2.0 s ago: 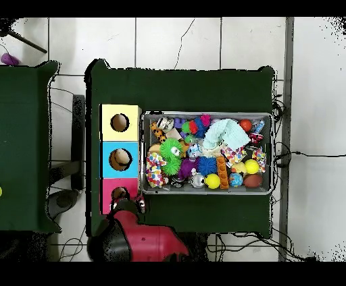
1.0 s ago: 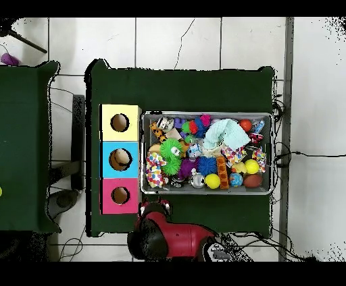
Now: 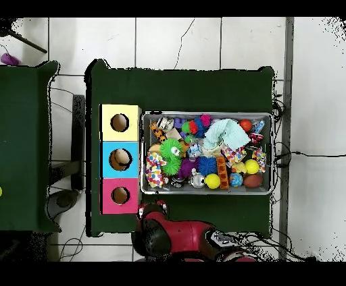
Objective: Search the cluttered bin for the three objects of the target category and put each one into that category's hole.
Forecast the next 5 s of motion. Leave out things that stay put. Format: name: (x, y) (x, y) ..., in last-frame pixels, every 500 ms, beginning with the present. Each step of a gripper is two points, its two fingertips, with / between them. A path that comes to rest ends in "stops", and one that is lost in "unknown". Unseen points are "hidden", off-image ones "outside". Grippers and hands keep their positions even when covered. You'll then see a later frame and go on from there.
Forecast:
gripper: (147, 199)/(157, 197) (149, 195)/(159, 193) (150, 195)/(160, 193) (151, 195)/(161, 193) (152, 197)/(163, 194) (156, 185)/(167, 183) (157, 177)/(168, 175) (159, 165)/(170, 164) (171, 156)/(182, 155) (176, 158)/(186, 157) (168, 165)/(178, 163)

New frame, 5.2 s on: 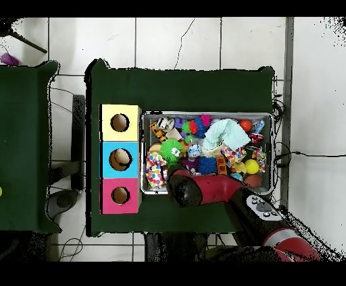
green spiky toy with white face: (171, 151) (172, 150) (173, 150) (173, 150) (172, 149) (169, 147) (167, 145) (163, 143) (156, 138) (154, 138) (163, 142)
gripper: (167, 165)/(176, 162) (170, 161)/(179, 158) (174, 161)/(184, 159) (179, 160)/(189, 157) (179, 157)/(189, 154) (172, 150)/(181, 146) (171, 148)/(180, 144) (166, 147)/(175, 144) (151, 137)/(152, 137) (153, 139)/(153, 139) (162, 141)/(162, 141)

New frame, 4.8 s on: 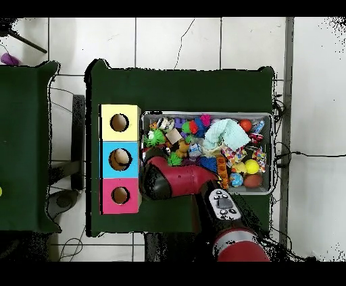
green spiky toy with white face: (155, 140) (181, 146) (194, 149) (194, 153) (196, 154) (198, 156) (195, 167) (188, 177) (184, 182) stops
gripper: (157, 140)/(157, 140) (184, 149)/(184, 149) (197, 151)/(197, 151) (193, 158)/(193, 158) (200, 157)/(200, 157) (204, 157)/(204, 157) (199, 169)/(199, 169) (189, 181)/(189, 181) (186, 185)/(188, 184) (182, 186)/(192, 183) (179, 187)/(189, 183)

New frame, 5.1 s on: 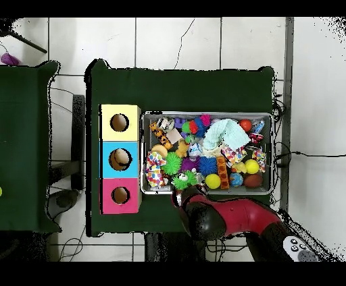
gripper: (179, 186)/(189, 183) (174, 177)/(184, 173) (169, 161)/(179, 158) (172, 148)/(183, 144) (177, 143)/(188, 140) (179, 144)/(189, 141) (178, 145)/(188, 143) (179, 146)/(189, 144) (187, 147)/(192, 146) (188, 147)/(188, 147) (188, 147)/(188, 147)

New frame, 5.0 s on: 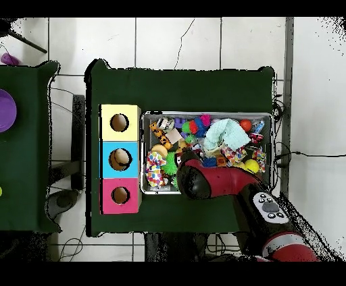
gripper: (188, 147)/(188, 147) (195, 147)/(195, 147) (203, 146)/(203, 146) (201, 148)/(201, 148) (191, 152)/(191, 152) (180, 156)/(180, 156) (171, 157)/(181, 155) (169, 156)/(179, 153) (170, 160)/(180, 158) (178, 159)/(188, 158) (180, 158)/(190, 157)

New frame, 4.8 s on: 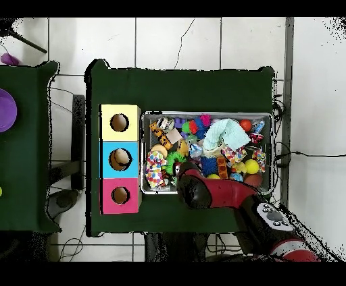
tan plush toy: (183, 148) (182, 148) (182, 147) (182, 147) (182, 147) (182, 147) (182, 147) (182, 146) (173, 150) (157, 161) (143, 177)
gripper: (180, 158)/(190, 157) (176, 158)/(186, 156) (175, 155)/(184, 153) (175, 153)/(185, 151) (179, 149)/(189, 148) (182, 145)/(188, 145) (185, 145)/(185, 145) (184, 145)/(184, 145) (176, 149)/(176, 149) (159, 164)/(159, 164) (143, 181)/(143, 181)

